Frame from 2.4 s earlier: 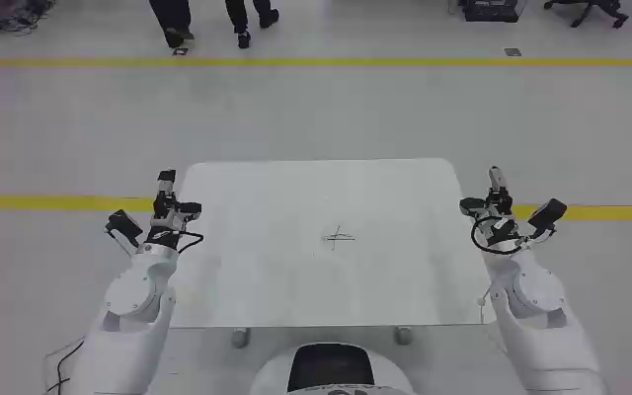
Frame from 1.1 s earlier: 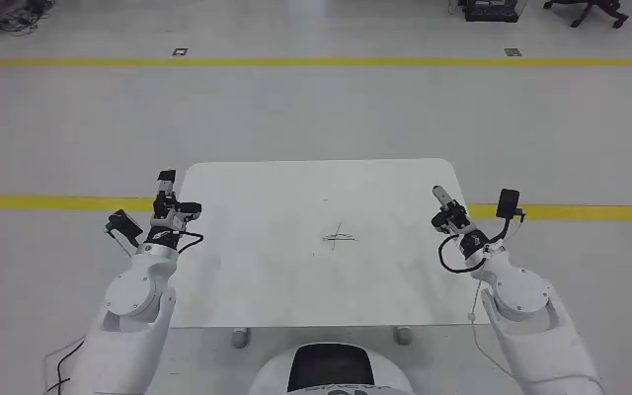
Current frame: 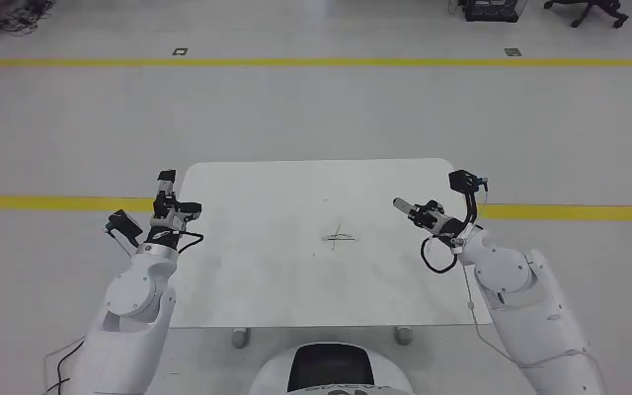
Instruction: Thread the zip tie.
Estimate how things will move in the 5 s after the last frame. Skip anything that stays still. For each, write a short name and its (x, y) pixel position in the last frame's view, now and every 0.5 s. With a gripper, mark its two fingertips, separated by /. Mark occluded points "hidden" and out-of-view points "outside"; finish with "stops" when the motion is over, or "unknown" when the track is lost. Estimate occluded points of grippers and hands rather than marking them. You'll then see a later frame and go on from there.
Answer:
robot's right gripper: (393, 201)/(426, 209) (386, 204)/(423, 205) (374, 221)/(414, 204) (362, 228)/(397, 199) (355, 227)/(389, 195) (343, 231)/(369, 190) (338, 236)/(360, 195) (329, 242)/(349, 200) (322, 247)/(347, 212) (322, 253)/(347, 219) (323, 250)/(350, 218)

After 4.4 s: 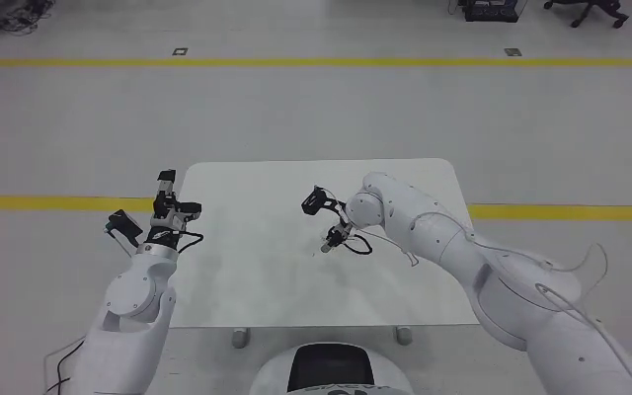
black zip tie: (339, 237) (339, 237) (339, 237) (339, 237) (339, 237) (339, 237) (339, 237) (339, 238) (338, 241) (337, 247) (337, 250)
robot's right gripper: (322, 253)/(347, 219) (323, 250)/(350, 218) (324, 251)/(351, 219) (326, 253)/(353, 221) (329, 249)/(352, 222) (340, 236)/(340, 236) (339, 235)/(339, 235) (337, 240)/(337, 240) (336, 245)/(336, 245) (335, 253)/(336, 253) (336, 261)/(336, 260)

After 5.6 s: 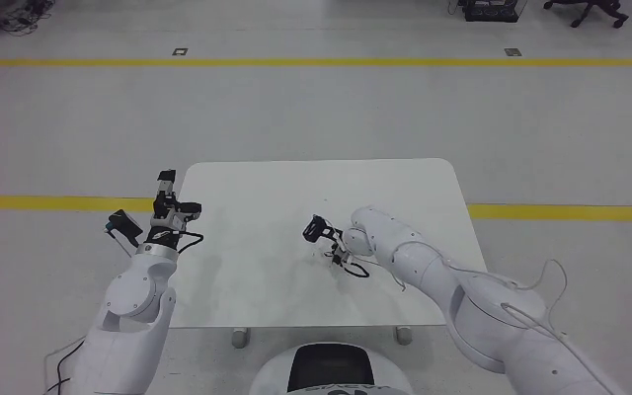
robot's right gripper: (335, 257)/(337, 254) (335, 255)/(338, 251) (338, 254)/(340, 252) (337, 258)/(340, 252) (335, 256)/(340, 249) (334, 257)/(339, 248) (335, 258)/(339, 251) (339, 256)/(340, 255) (341, 253)/(342, 253) (337, 246)/(338, 246) (333, 241)/(333, 240)

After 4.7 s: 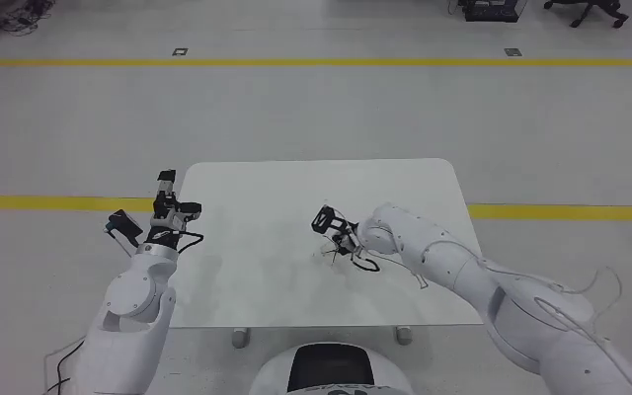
black zip tie: (334, 245) (330, 241) (317, 237) (310, 238) (308, 237) (312, 232) (320, 225) (322, 222) (318, 210) stops
robot's left gripper: (192, 206)/(169, 172) (192, 206)/(169, 172) (192, 206)/(169, 172) (192, 206)/(169, 172) (200, 208)/(187, 176) (231, 222)/(242, 197) (253, 207)/(300, 216) (257, 198)/(305, 214) (258, 189)/(307, 226) (264, 188)/(307, 228) (270, 188)/(306, 229)
robot's right gripper: (336, 244)/(336, 244) (330, 240)/(330, 240) (316, 237)/(317, 236) (307, 239)/(308, 238) (306, 239)/(306, 239) (309, 233)/(309, 233) (321, 224)/(321, 224) (323, 220)/(323, 220) (316, 208)/(316, 208) stops

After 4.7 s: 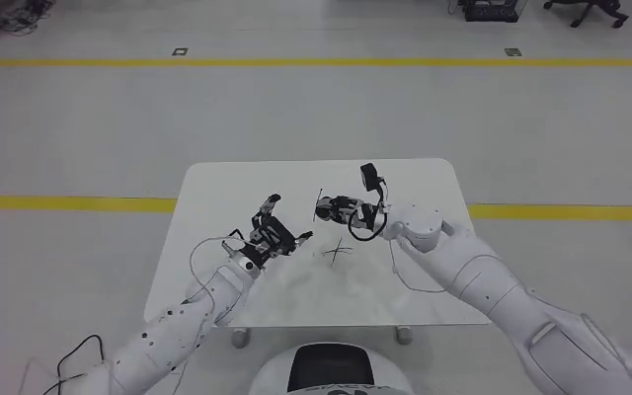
robot's left gripper: (271, 192)/(310, 234) (273, 184)/(307, 226) (275, 176)/(304, 219) (276, 174)/(304, 217) (281, 172)/(305, 216) (285, 173)/(307, 218) (295, 183)/(305, 204) (301, 191)/(305, 203) (304, 196)/(305, 199) stops

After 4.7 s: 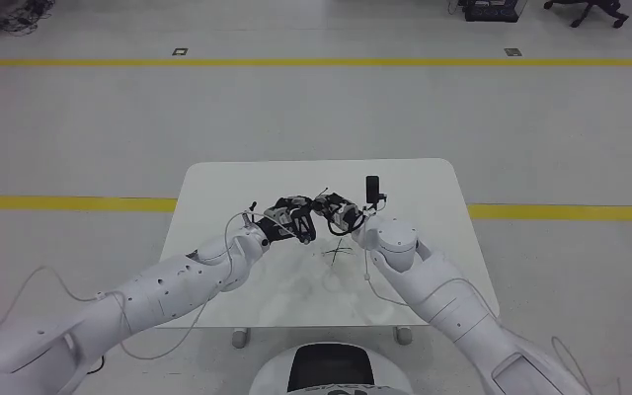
black zip tie: (314, 199) (309, 198) (304, 197) (299, 196) (295, 196) (292, 203) (299, 211) (301, 219) (304, 227) (309, 232) (313, 236)
robot's left gripper: (306, 195)/(309, 203) (307, 200)/(308, 200) (305, 200)/(305, 200) (294, 197)/(294, 197) (289, 197)/(289, 197) (288, 205)/(288, 205) (297, 210)/(297, 210) (293, 213)/(294, 213) (300, 227)/(301, 227) (299, 228)/(299, 228) (303, 237)/(303, 236)
robot's right gripper: (317, 196)/(317, 197) (316, 197)/(316, 197) (317, 186)/(320, 207) (333, 179)/(335, 219) (334, 179)/(336, 219) (348, 189)/(351, 225) (346, 200)/(351, 235) (346, 199)/(350, 234) (349, 210)/(354, 239) (347, 216)/(350, 243) (347, 224)/(349, 247)

